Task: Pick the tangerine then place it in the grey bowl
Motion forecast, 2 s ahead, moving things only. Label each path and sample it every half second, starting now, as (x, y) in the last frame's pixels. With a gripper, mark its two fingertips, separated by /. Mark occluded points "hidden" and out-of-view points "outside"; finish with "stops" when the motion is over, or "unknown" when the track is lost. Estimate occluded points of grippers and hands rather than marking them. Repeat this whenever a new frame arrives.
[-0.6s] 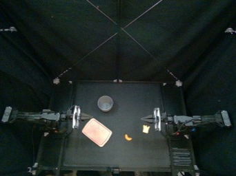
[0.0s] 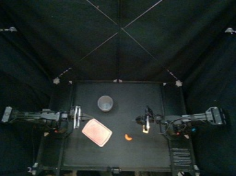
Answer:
right gripper: (133, 121)/(133, 120) (131, 129)/(132, 121) (130, 136)/(133, 129) (128, 140)/(132, 133) (127, 141)/(130, 134)

